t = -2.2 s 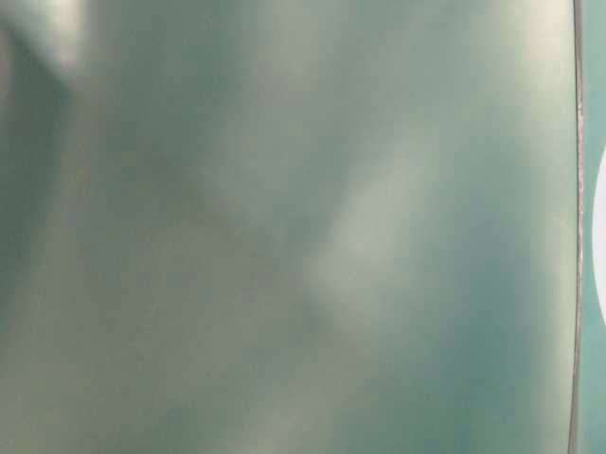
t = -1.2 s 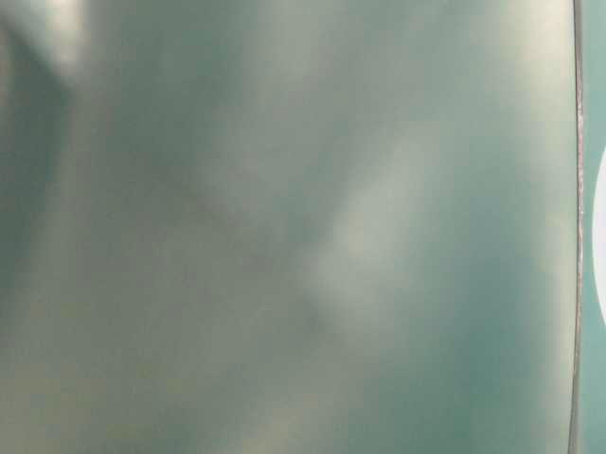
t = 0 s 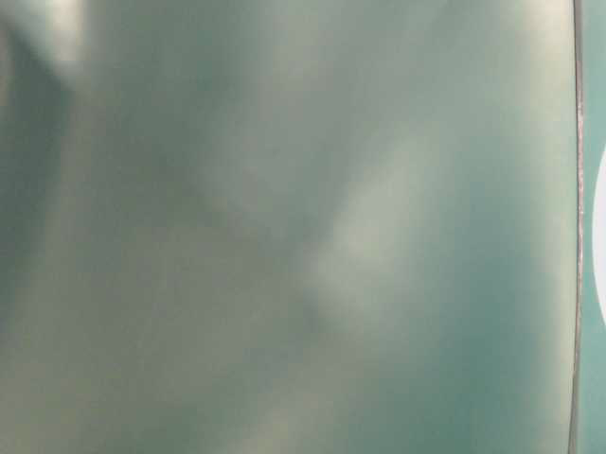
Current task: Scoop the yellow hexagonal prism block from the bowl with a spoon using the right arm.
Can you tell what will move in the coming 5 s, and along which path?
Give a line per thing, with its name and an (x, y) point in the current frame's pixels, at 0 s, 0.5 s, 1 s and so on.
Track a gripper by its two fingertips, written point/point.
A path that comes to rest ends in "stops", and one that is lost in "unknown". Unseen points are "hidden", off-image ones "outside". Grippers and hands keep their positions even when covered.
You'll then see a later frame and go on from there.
robot's right gripper: outside outside outside outside outside outside outside outside outside outside (503, 24)/(503, 43)

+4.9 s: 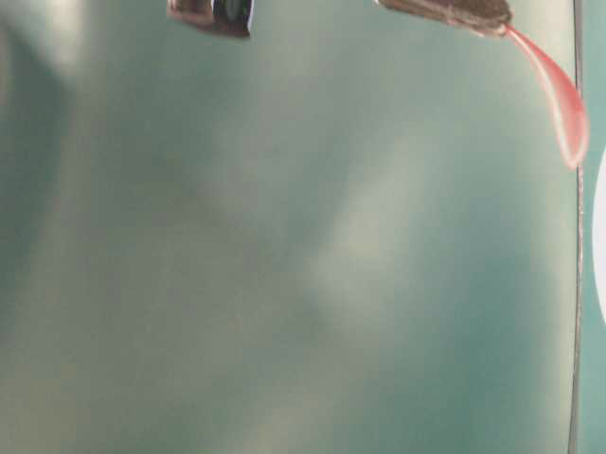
red plastic spoon: (549, 76) (560, 79) (566, 100) (572, 107) (578, 126) (577, 162) (575, 187) (578, 202) (558, 192) (523, 161) (533, 128)
robot's right gripper: (496, 18)/(497, 36) (536, 67)/(532, 83) (552, 97)/(545, 104) (586, 101)/(575, 109) outside outside (602, 225)/(584, 220) (598, 226)/(581, 220) (542, 197)/(532, 194) (481, 141)/(480, 143) (485, 52)/(488, 58)

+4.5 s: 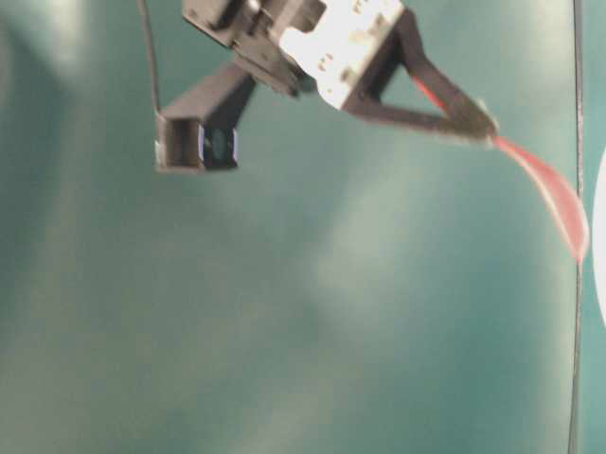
red plastic spoon: (523, 161) (533, 128) (544, 96) (564, 99) (572, 102) hidden (582, 141) (589, 118) (586, 124) (587, 133) hidden
robot's right gripper: (481, 140)/(480, 143) (485, 52)/(488, 58) (502, 89)/(499, 92) (559, 105)/(548, 106) (591, 104)/(575, 107) outside outside outside outside outside outside/(599, 201)

